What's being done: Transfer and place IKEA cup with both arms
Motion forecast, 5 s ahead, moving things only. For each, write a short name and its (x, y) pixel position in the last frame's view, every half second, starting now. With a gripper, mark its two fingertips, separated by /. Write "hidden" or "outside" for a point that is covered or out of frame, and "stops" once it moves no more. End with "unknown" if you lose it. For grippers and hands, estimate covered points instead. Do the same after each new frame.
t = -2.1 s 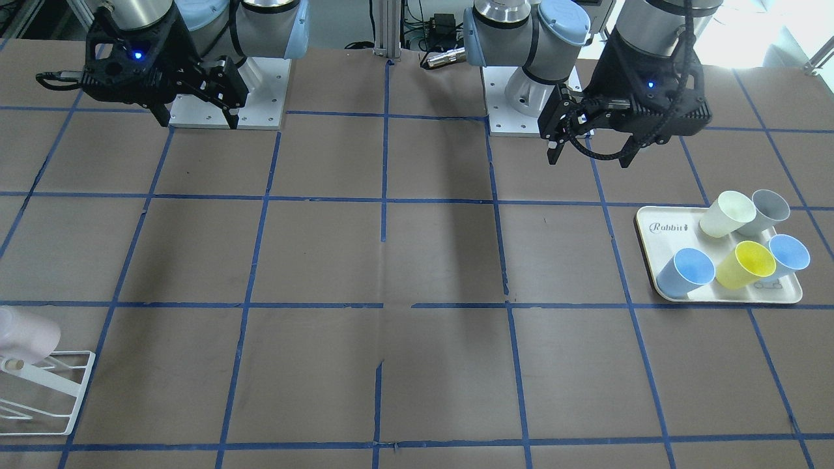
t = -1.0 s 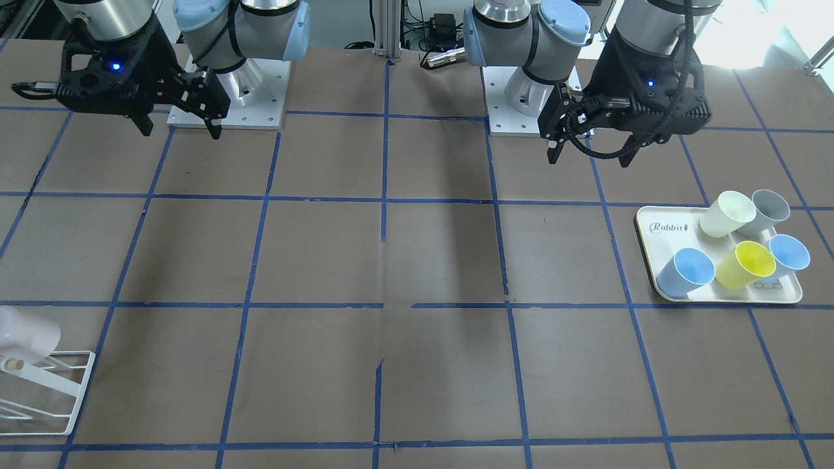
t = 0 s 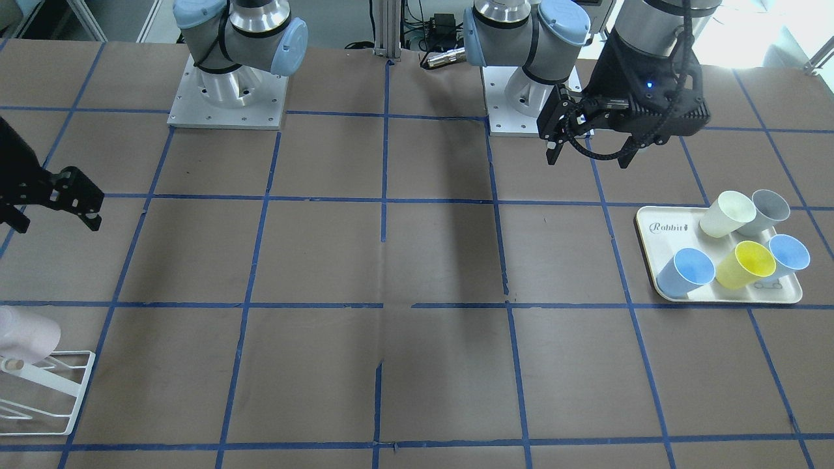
pale pink cup: (25, 335) (25, 335) (25, 335) (25, 335) (26, 335) (28, 335) (31, 336) (31, 336) (27, 336) (20, 333) (22, 306)
robot's right gripper: (102, 223)/(36, 225) (62, 264)/outside (52, 283)/outside (53, 300)/outside (54, 305)/outside (52, 314)/outside (52, 320)/outside (51, 323)/outside (47, 323)/outside (37, 321)/outside (13, 298)/outside

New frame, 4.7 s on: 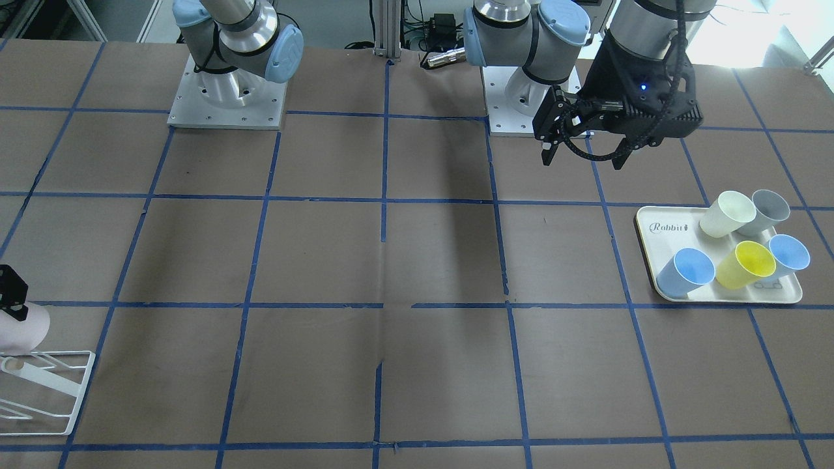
pale pink cup: (14, 327) (26, 293) (37, 260) (84, 229) (173, 190) (252, 144) (284, 124) (315, 103) (330, 92) (334, 87) (335, 85)
robot's left gripper: (611, 165)/(548, 162) (611, 165)/(548, 161) (609, 165)/(546, 161) (584, 162)/(527, 154) (514, 135)/(474, 119) (437, 89)/(421, 45) (409, 82)/(408, 19) (399, 98)/(381, 24) (388, 93)/(367, 16) (378, 85)/(359, 5) (368, 78)/outside
robot's right gripper: (30, 315)/outside (7, 290)/outside (12, 253)/outside (114, 206)/(77, 229) (220, 147)/(205, 183) (267, 116)/(266, 155) (281, 101)/(286, 137) (320, 81)/(321, 118) (324, 73)/(326, 111) (327, 71)/(328, 108) (330, 67)/(331, 104)

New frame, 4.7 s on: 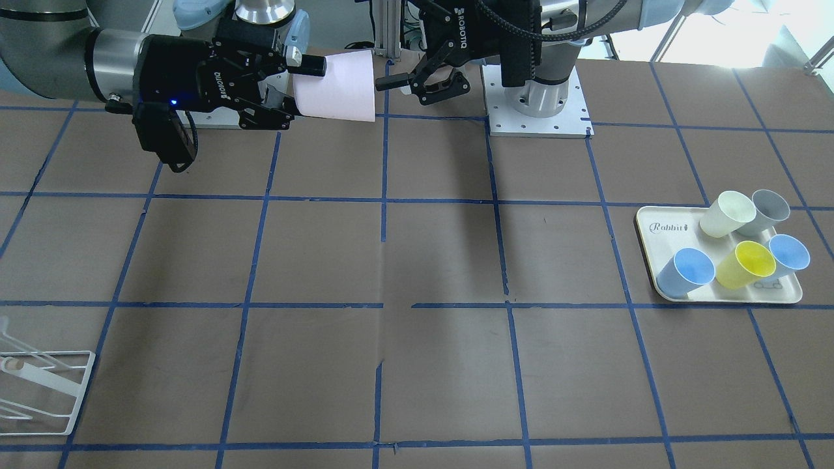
pale pink cup: (335, 86) (335, 84) (336, 83) (337, 81) (339, 80) (341, 79) (341, 78) (348, 80) (357, 83) (460, 153) (564, 216)
robot's left gripper: (374, 82)/(354, 2) (366, 77)/outside (361, 79)/(343, 10) (357, 79)/(341, 16) (350, 69)/(340, 30) (345, 57)/(342, 48) (344, 55)/(342, 45) (344, 50)/(343, 47) (357, 67)/(356, 63) (435, 156)/(433, 154) (548, 206)/(546, 206)
robot's right gripper: (329, 69)/(331, 106) (330, 66)/(331, 103) (330, 65)/(331, 102) (330, 65)/(331, 102) (330, 61)/(332, 98) (331, 56)/(332, 94) (331, 54)/(333, 92) (317, 48)/(323, 98) (265, 53)/(273, 101) (239, 65)/(239, 108) (210, 105)/(178, 126)

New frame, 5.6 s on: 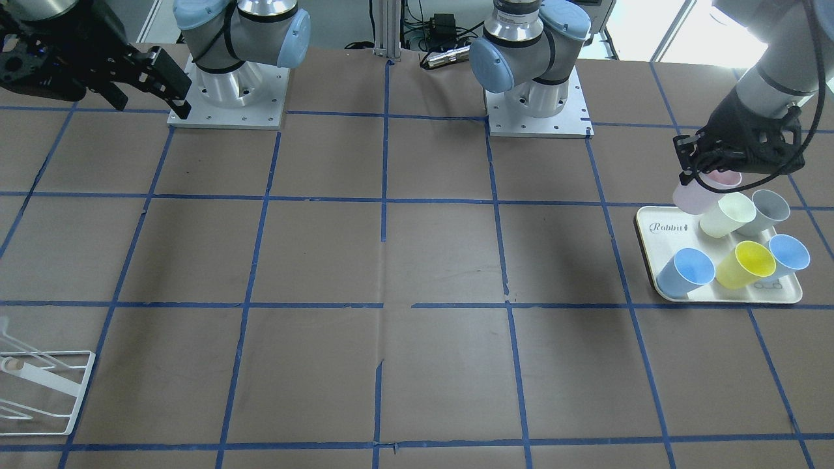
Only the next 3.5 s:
pale pink cup: (705, 190) (696, 205) (686, 220) (682, 227) stops
robot's left gripper: (682, 182)/(680, 182) (677, 196)/(675, 196) (670, 217)/(668, 217) (678, 223)/(665, 221) (702, 194)/(659, 189) (646, 176)/(591, 175) (602, 154)/(541, 157) (606, 170)/(542, 169)
robot's right gripper: (189, 114)/(132, 107) (224, 138)/(166, 127) (228, 140)/(171, 130) (226, 123)/(166, 115) (221, 121)/(160, 113) stops

